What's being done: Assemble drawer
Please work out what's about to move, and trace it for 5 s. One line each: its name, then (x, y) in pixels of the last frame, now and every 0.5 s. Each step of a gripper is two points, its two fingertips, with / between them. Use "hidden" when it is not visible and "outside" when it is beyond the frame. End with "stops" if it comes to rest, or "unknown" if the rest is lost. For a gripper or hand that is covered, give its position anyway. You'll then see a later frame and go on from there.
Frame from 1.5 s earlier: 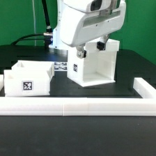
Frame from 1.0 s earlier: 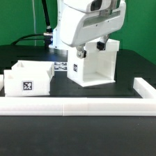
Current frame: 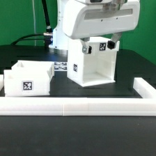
white drawer housing: (93, 61) (93, 61) (93, 61) (93, 61) (93, 61) (93, 61) (92, 62) (92, 62) (91, 64) (93, 67) (96, 70)
gripper: (90, 52)/(111, 48) (97, 32)/(118, 31) (95, 36)/(115, 34) (104, 36)/(121, 35) (102, 40)/(119, 38) (99, 45)/(115, 42) (104, 44)/(110, 43) (107, 44)/(108, 44) (107, 46)/(108, 46) (110, 52)/(112, 52) (120, 56)/(122, 55)

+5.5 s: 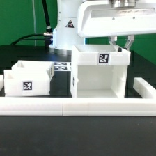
white drawer housing: (100, 73) (104, 72) (109, 71) (115, 71) (123, 73) (128, 74) (130, 75) stops
gripper: (121, 55)/(123, 55) (128, 56)/(130, 56) (130, 54)/(132, 54) (131, 54)/(133, 54) (134, 56)/(136, 55) (138, 59)/(139, 59) (141, 61)/(142, 61) (134, 60)/(147, 59) (112, 40)/(138, 33) (108, 41)/(135, 34) (91, 43)/(121, 39)

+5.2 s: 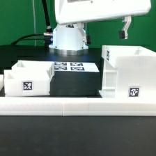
white drawer with knob: (27, 83) (27, 83) (27, 83) (27, 83) (27, 83) (27, 83) (27, 83) (26, 83) (24, 82) (27, 82) (37, 80)
gripper: (91, 43)/(120, 39) (59, 44)/(86, 42) (40, 53)/(66, 51) (36, 60)/(62, 57) (35, 70)/(61, 66) (30, 76)/(56, 74) (30, 83)/(55, 81) (35, 86)/(52, 84) (43, 85)/(44, 84) (45, 83)/(46, 83) (53, 78)/(54, 77)

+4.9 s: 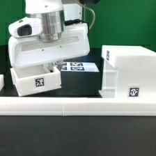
white drawer with knob: (37, 79) (39, 80) (46, 80) (53, 82) (59, 83) (65, 85) (72, 86) (77, 86) (84, 87) (88, 89) (91, 89)
gripper: (53, 77)/(54, 77) (53, 78)/(54, 77) (53, 78)/(54, 77) (54, 78)/(54, 77) (51, 79)/(51, 78) (61, 82)/(61, 82) (62, 83)/(62, 83) (73, 83)/(73, 82) (76, 84)/(76, 83) (78, 85)/(78, 85) (81, 85)/(81, 85)

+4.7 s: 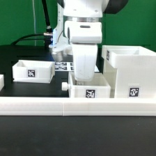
white drawer with knob: (89, 89) (92, 89) (95, 89) (97, 89) (98, 91) (98, 92) (100, 91) stops
gripper: (80, 86)/(80, 85) (81, 86)/(81, 85) (85, 87)/(85, 86) (86, 87)/(86, 86) (88, 87)/(88, 86) (87, 89)/(87, 88) (91, 89)/(91, 88) (90, 90)/(89, 86) (92, 84)/(90, 76) (84, 71)/(82, 63) (74, 73)/(73, 65)

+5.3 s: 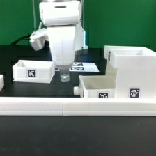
white drawer with knob: (101, 92) (101, 92) (101, 92) (101, 92) (108, 92) (114, 92) (118, 92) (122, 92) (124, 92) stops
gripper: (66, 79)/(65, 69) (57, 89)/(57, 78) (75, 92)/(73, 80) (76, 94)/(74, 82) (85, 97)/(82, 85) (97, 101)/(93, 87) (96, 101)/(93, 87) (101, 100)/(96, 86) (106, 99)/(100, 86) (75, 86)/(73, 76) (62, 72)/(64, 64)

